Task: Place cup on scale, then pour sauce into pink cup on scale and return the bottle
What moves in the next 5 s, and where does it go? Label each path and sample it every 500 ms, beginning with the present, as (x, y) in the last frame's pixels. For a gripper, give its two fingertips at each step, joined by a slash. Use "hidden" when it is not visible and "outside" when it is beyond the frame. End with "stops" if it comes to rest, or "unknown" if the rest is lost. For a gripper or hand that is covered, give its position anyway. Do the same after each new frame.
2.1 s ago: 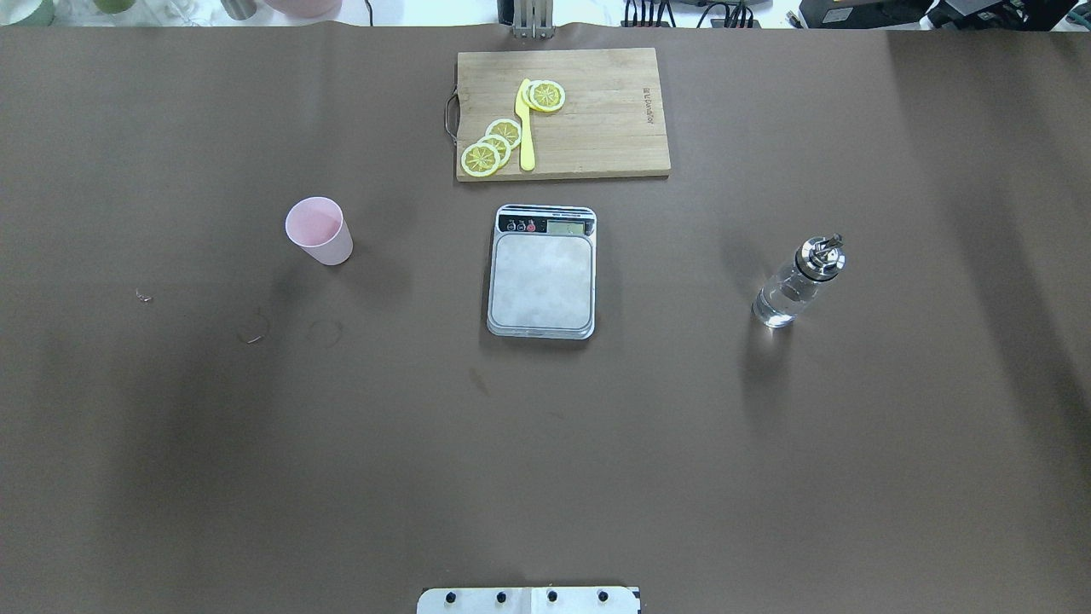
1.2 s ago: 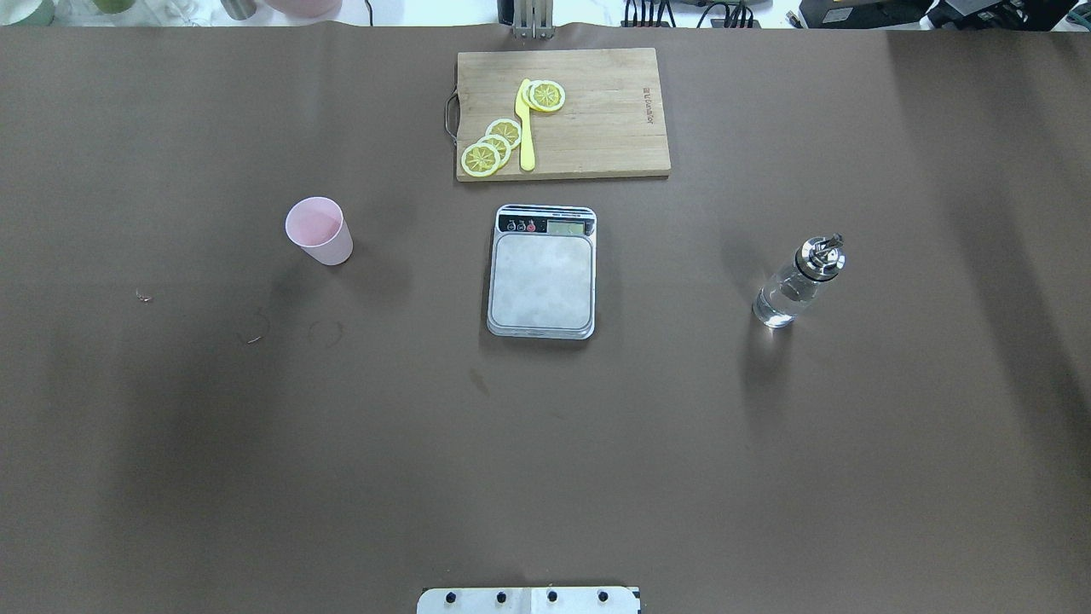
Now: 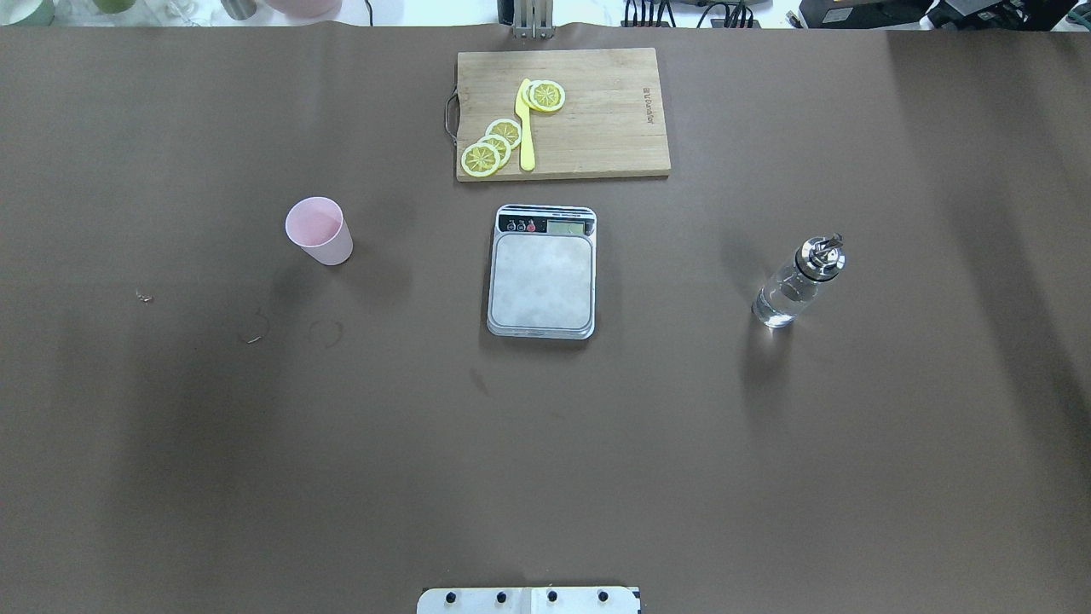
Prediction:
pink plastic cup: (319, 230) (319, 230) (319, 230) (319, 230) (319, 230) (319, 230) (319, 230) (319, 230) (324, 222) (398, 174) (514, 206)
robot's left gripper: outside outside outside (108, 169)/(176, 158) (220, 199)/(284, 188) (245, 206)/(302, 196) (266, 219)/(316, 212) (288, 228)/(311, 224) (287, 197)/(289, 197) (357, 168)/(359, 167) (479, 209)/(481, 208)

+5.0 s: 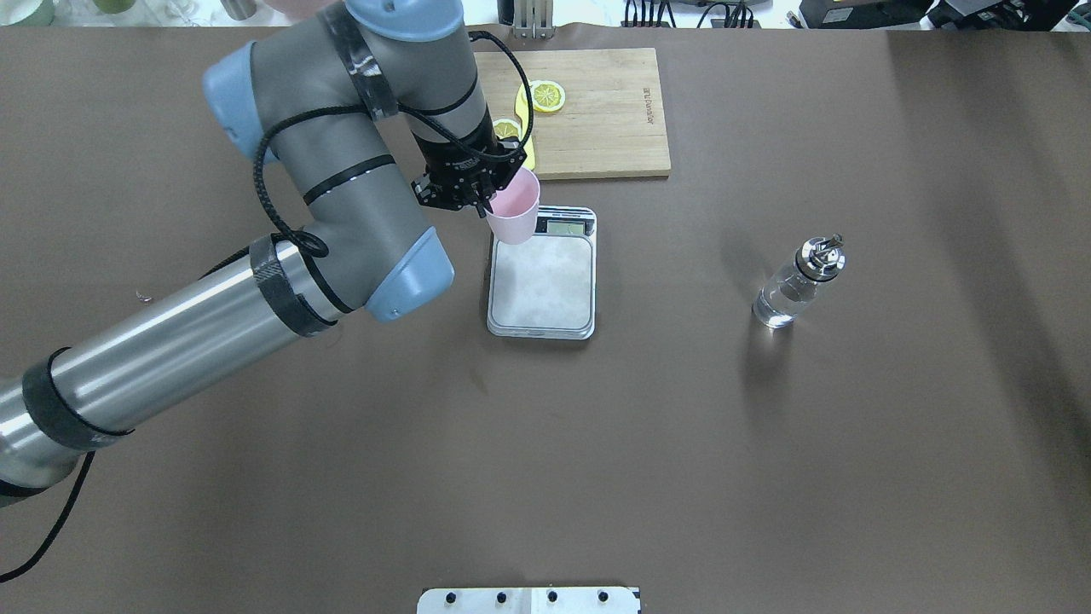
pink plastic cup: (513, 205) (536, 240) (541, 249) stops
robot's left gripper: (478, 208)/(479, 207) (506, 243)/(508, 243) (511, 258)/(515, 256) (498, 255)/(539, 239) (404, 242)/(471, 216) (333, 219)/(404, 196) (305, 196)/(379, 174) (292, 198)/(367, 177) (285, 203)/(359, 184) stops
robot's right gripper: outside outside outside outside (1067, 137)/outside (953, 129)/(1024, 110) (907, 182)/(977, 152) (919, 267)/(985, 240) (902, 307)/(964, 276) (864, 320)/(928, 292) (846, 323)/(913, 298)

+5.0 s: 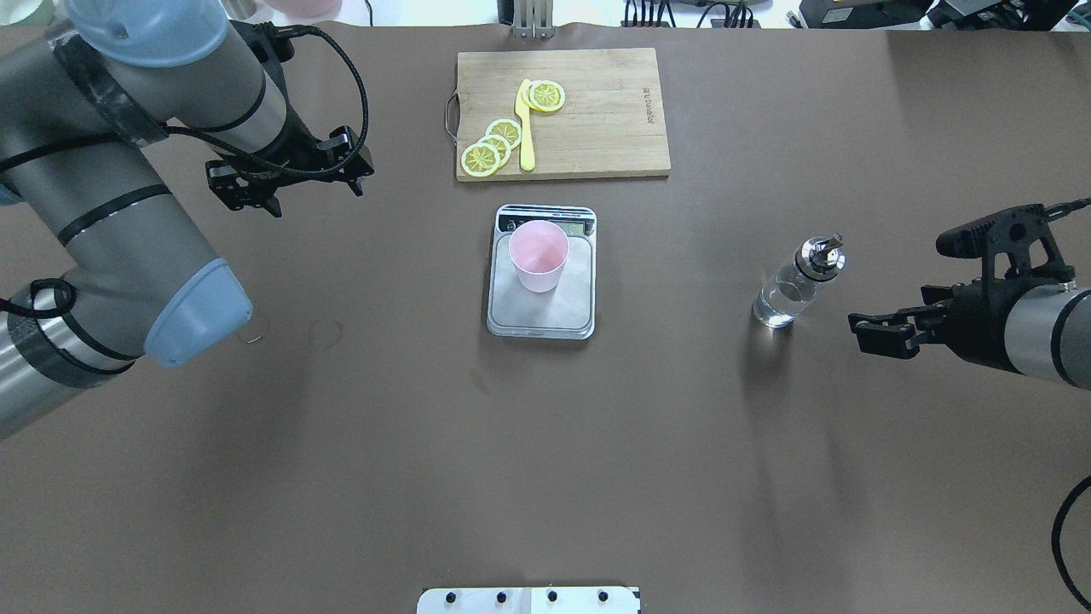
clear glass bottle with metal spout: (796, 285) (796, 285) (796, 285) (796, 285) (796, 285) (796, 285) (796, 285) (796, 285) (795, 285) (793, 282) (797, 262)
robot's right gripper: (847, 323)/(914, 298) (828, 323)/(891, 300) (810, 332)/(872, 307) (782, 327)/(842, 303) (782, 318)/(841, 293) (777, 310)/(836, 286) (770, 306)/(829, 282) (770, 307)/(829, 283) (761, 304)/(819, 280) (766, 295)/(808, 277) (772, 270)/(813, 248)

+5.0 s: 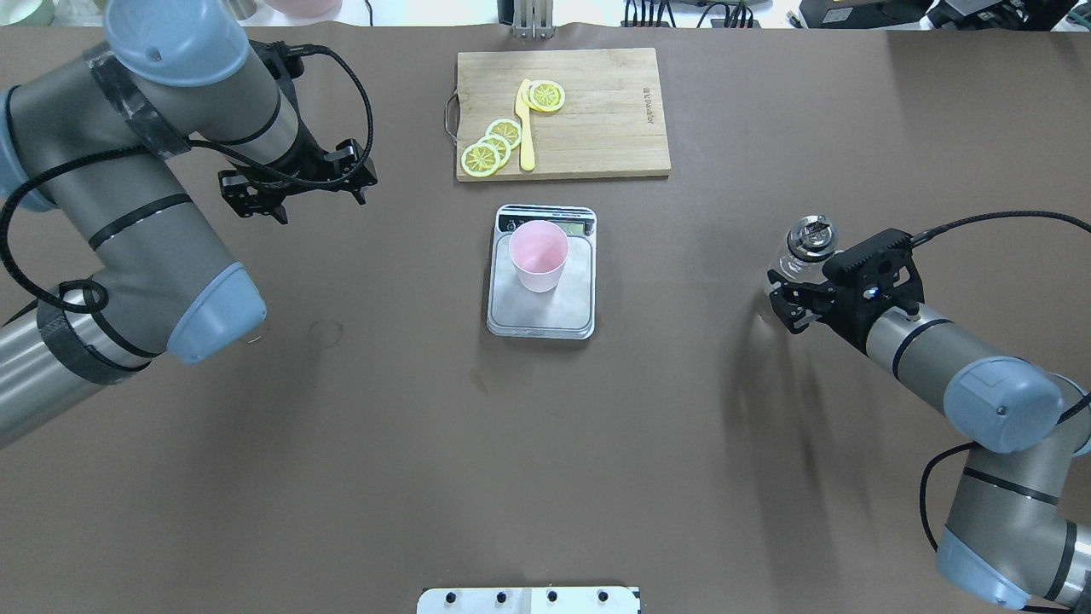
clear glass bottle with metal spout: (798, 263) (754, 233) (710, 204) (691, 190) (695, 191) (687, 188) (670, 181) (663, 179) (657, 179) stops
robot's left gripper: (287, 214)/(357, 197) (286, 214)/(357, 198) (261, 198)/(334, 189) (195, 181)/(269, 181) (168, 177)/(242, 181) (159, 174)/(233, 178) (156, 177)/(229, 181) (151, 179)/(223, 182) stops
robot's right gripper: (772, 270)/(813, 249) (740, 233)/(783, 211) (689, 206)/(734, 179) (674, 212)/(715, 181) (688, 212)/(721, 180) (675, 204)/(701, 171) (664, 196)/(684, 162) (662, 195)/(678, 161) (656, 192)/(668, 160) (651, 194)/(659, 162) (654, 194)/(660, 163)

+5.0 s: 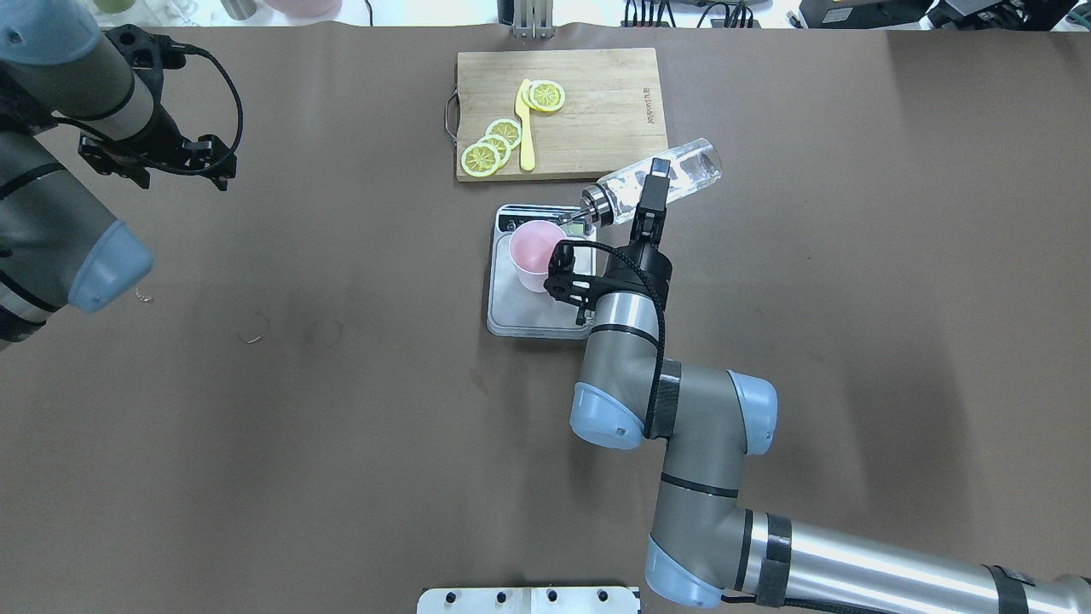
clear glass bottle with metal spout: (653, 182) (651, 183) (647, 187) (652, 192) (705, 191) (782, 187) (828, 179) (840, 182) (841, 189) (842, 197) (842, 198)
robot's right gripper: (654, 194)/(660, 163) (653, 192)/(657, 162) (643, 196)/(657, 165) (641, 206)/(670, 177) (691, 203)/(733, 177) (754, 200)/(802, 184) (803, 187)/(850, 179) (809, 191)/(854, 187) (812, 200)/(856, 198) stops

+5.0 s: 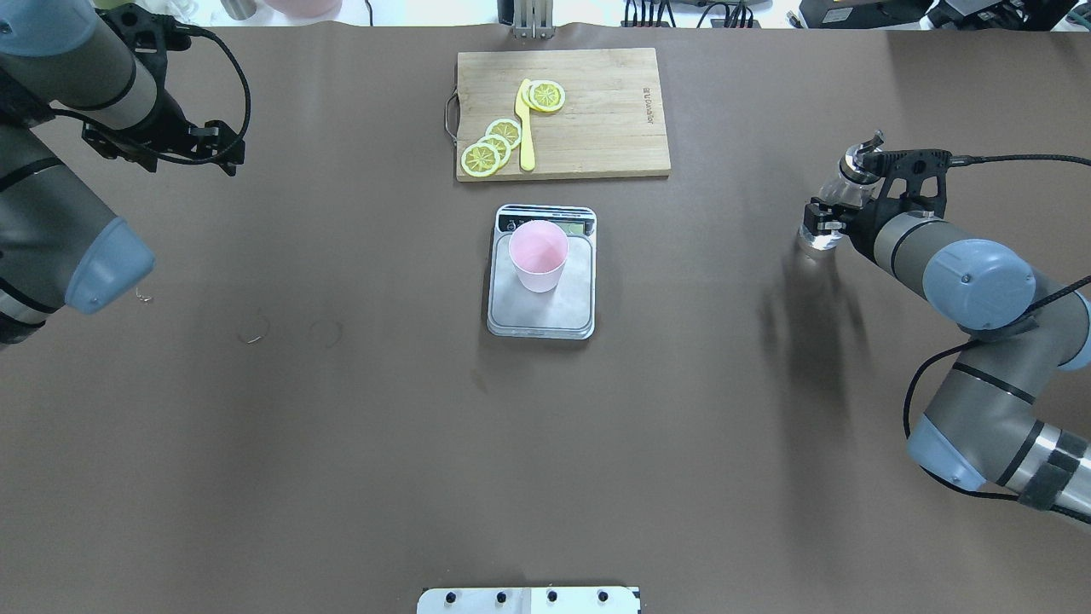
robot's left gripper: (156, 164)/(229, 168) (156, 164)/(229, 168) (156, 164)/(229, 168) (156, 164)/(229, 168) (156, 164)/(229, 169) (154, 165)/(227, 169) (147, 157)/(220, 161) (94, 145)/(169, 145) outside outside outside
robot's right gripper: (814, 206)/(857, 203) (814, 207)/(857, 204) (808, 209)/(869, 204) (820, 218)/(883, 213) (849, 246)/(915, 240) (941, 219)/(1014, 212) (1052, 141)/outside outside outside outside outside

